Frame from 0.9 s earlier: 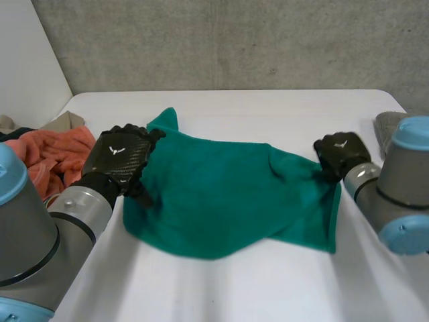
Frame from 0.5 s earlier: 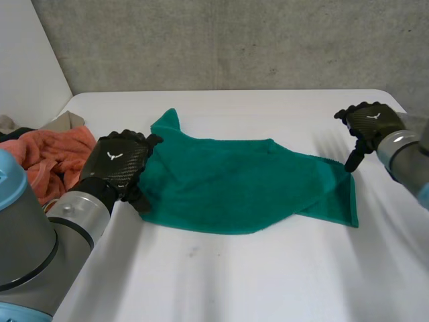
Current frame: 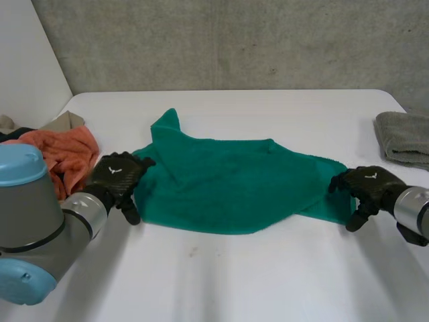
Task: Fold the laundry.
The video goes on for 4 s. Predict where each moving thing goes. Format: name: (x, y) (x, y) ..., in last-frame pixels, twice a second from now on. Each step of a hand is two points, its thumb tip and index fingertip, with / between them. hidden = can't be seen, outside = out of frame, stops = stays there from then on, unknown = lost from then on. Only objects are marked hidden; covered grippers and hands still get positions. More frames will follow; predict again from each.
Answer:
green towel: (231, 182) (231, 182) (227, 178) (228, 169) (226, 160) (223, 105) (224, 67) (223, 166) (223, 166)
left robot hand: (135, 222)/(154, 163) (133, 221)/(151, 162) (131, 222)/(149, 164) (135, 203)/(146, 169) (125, 155)/(128, 144) (101, 113)/(105, 99) outside (134, 193)/(143, 142) (110, 223)/(115, 201)
right robot hand: (351, 229)/(330, 191) (342, 223)/(328, 191) (350, 190)/(342, 175) (364, 168)/(358, 159) (394, 135)/(387, 123) (423, 99)/(414, 85) outside (357, 178)/(351, 168) (358, 179)/(352, 169)

